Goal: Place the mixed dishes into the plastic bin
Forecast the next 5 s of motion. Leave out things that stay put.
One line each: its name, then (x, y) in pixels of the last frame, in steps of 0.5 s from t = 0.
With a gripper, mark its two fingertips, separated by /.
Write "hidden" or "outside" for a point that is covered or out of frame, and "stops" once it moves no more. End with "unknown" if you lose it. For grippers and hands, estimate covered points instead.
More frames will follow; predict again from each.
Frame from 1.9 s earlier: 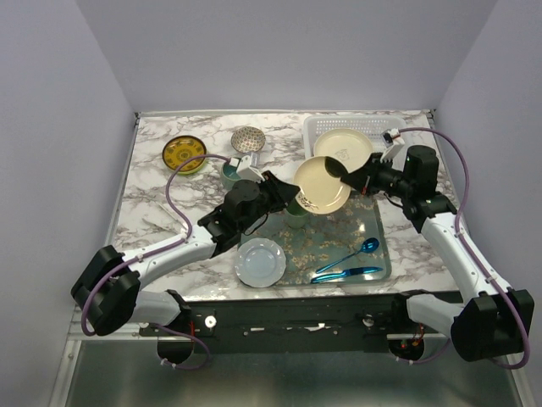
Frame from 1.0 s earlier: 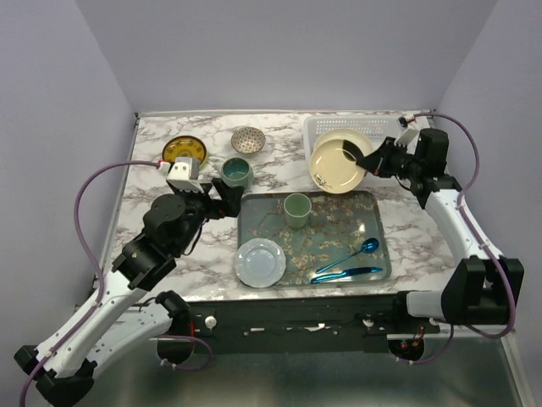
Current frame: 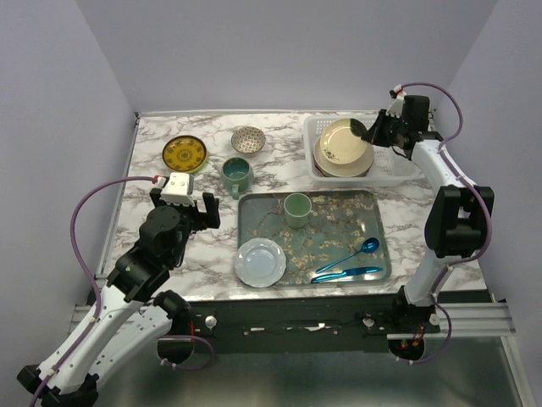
robot's left gripper: (185, 196)/(217, 199) (183, 195)/(215, 198) (182, 194)/(214, 197) (178, 192)/(208, 190) (190, 185)/(212, 175) (175, 168)/(192, 151) (170, 163)/(186, 148) (165, 167)/(179, 155) (165, 170)/(176, 161) (165, 170)/(172, 165) (167, 167)/(168, 166)
robot's right gripper: (364, 137)/(364, 137) (363, 142)/(363, 142) (358, 141)/(371, 143) (356, 140)/(370, 135) (354, 171)/(367, 155) (351, 189)/(362, 169) stops

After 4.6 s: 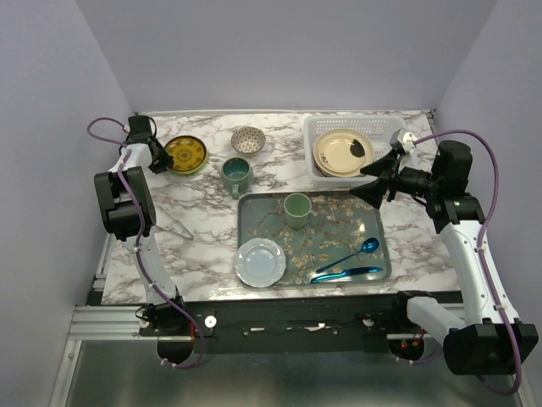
yellow patterned plate with brown rim: (185, 153) (185, 155) (185, 156) (185, 157) (183, 157) (181, 150) (187, 140) (229, 148) (278, 163) (309, 173) (319, 179)
robot's left gripper: (166, 168)/(170, 165) (167, 166)/(168, 166) (165, 163)/(166, 162) (165, 163)/(166, 163) (165, 162)/(165, 162) (163, 160)/(163, 160) (168, 151)/(168, 151) (220, 155)/(220, 155) (268, 172)/(268, 172) (286, 184)/(286, 184) (297, 188)/(297, 188)
robot's right gripper: (350, 189)/(360, 170) (350, 189)/(360, 170) (350, 189)/(360, 170) (350, 189)/(360, 170) (350, 189)/(360, 170) (350, 189)/(360, 170) (350, 189)/(360, 170) (349, 192)/(357, 172) (345, 190)/(351, 176) (343, 180)/(351, 175) (344, 176)/(350, 175)

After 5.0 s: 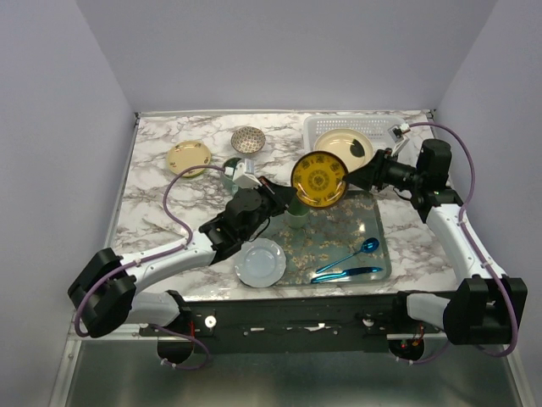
yellow patterned plate with brown rim: (319, 179) (327, 180) (328, 181) (333, 183) (335, 185) (336, 175) (339, 153) (341, 143) (343, 142) (344, 149) (340, 155)
robot's left gripper: (295, 188)/(295, 188) (303, 189)/(303, 189) (286, 187)/(305, 184) (241, 186)/(264, 183) (208, 176)/(238, 177) (188, 189)/(220, 192) (180, 188)/(212, 189) (178, 187)/(210, 188) stops
robot's right gripper: (344, 176)/(351, 175) (345, 176)/(345, 176) (345, 178)/(345, 178) (352, 177)/(352, 177) (352, 178)/(352, 178) (352, 168)/(352, 168) (356, 149)/(356, 149) (359, 139)/(359, 139) (359, 138)/(359, 138) (357, 144)/(359, 145) (354, 145)/(364, 146)

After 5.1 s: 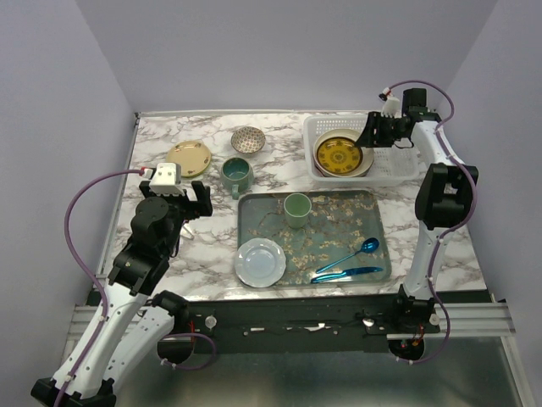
robot's left gripper: (176, 186)/(208, 187) (177, 186)/(209, 187) (177, 186)/(209, 186) (178, 187)/(209, 186) (178, 184)/(207, 180) (184, 187)/(203, 172) (182, 175)/(200, 156) (177, 173)/(195, 158) (165, 178)/(181, 166) (167, 176)/(175, 171) (170, 172)/(171, 171)
robot's right gripper: (355, 145)/(365, 146) (360, 142)/(372, 141) (358, 151)/(370, 146) (357, 177)/(374, 160) (357, 187)/(373, 164) stops

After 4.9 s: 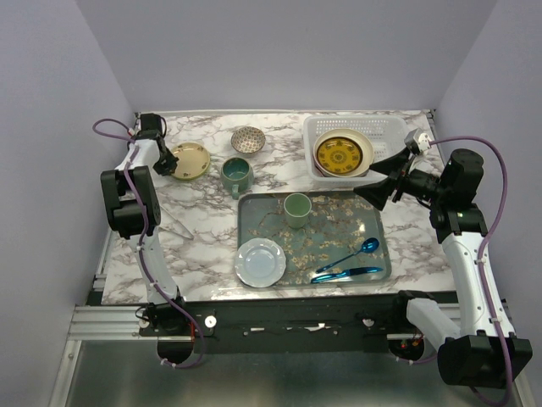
cream plate with small floral motifs: (188, 160) (186, 161) (185, 152) (192, 144) (209, 141) (256, 155) (303, 170) (314, 172) (327, 175) (334, 177) (334, 179)
robot's left gripper: (170, 173)/(172, 172) (168, 168)/(169, 167) (162, 162)/(162, 162) (168, 151)/(168, 151) (186, 153)/(186, 153) (234, 162)/(234, 162) (273, 174)/(273, 174) (298, 182)/(298, 182) (307, 181)/(307, 181) (302, 183)/(314, 180) (267, 169)/(289, 169)
robot's right gripper: (355, 187)/(370, 166) (355, 187)/(370, 166) (355, 187)/(369, 166) (355, 187)/(369, 166) (354, 189)/(367, 168) (352, 193)/(363, 172) (349, 191)/(357, 174) (348, 177)/(361, 171) (351, 175)/(356, 175) stops

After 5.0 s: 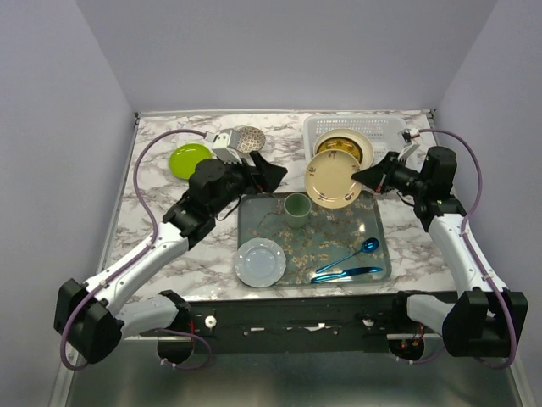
cream plate with small floral motifs: (334, 179) (335, 175) (335, 160) (338, 143) (340, 137) (340, 137) (340, 137) (340, 144) (342, 148) (341, 152) (340, 153)
robot's left gripper: (263, 169)/(286, 169) (215, 179)/(244, 184) (188, 190)/(220, 194) (181, 189)/(213, 192) (176, 188)/(208, 190) (174, 188)/(207, 190) (173, 187)/(205, 188) stops
robot's right gripper: (354, 175)/(354, 175) (356, 168)/(356, 168) (353, 154)/(353, 154) (356, 138)/(356, 138) (359, 129)/(359, 129) (359, 125)/(359, 125) (357, 133)/(357, 133) (357, 140)/(357, 140) (356, 141)/(359, 141) (355, 142)/(368, 142) (357, 147)/(369, 144)

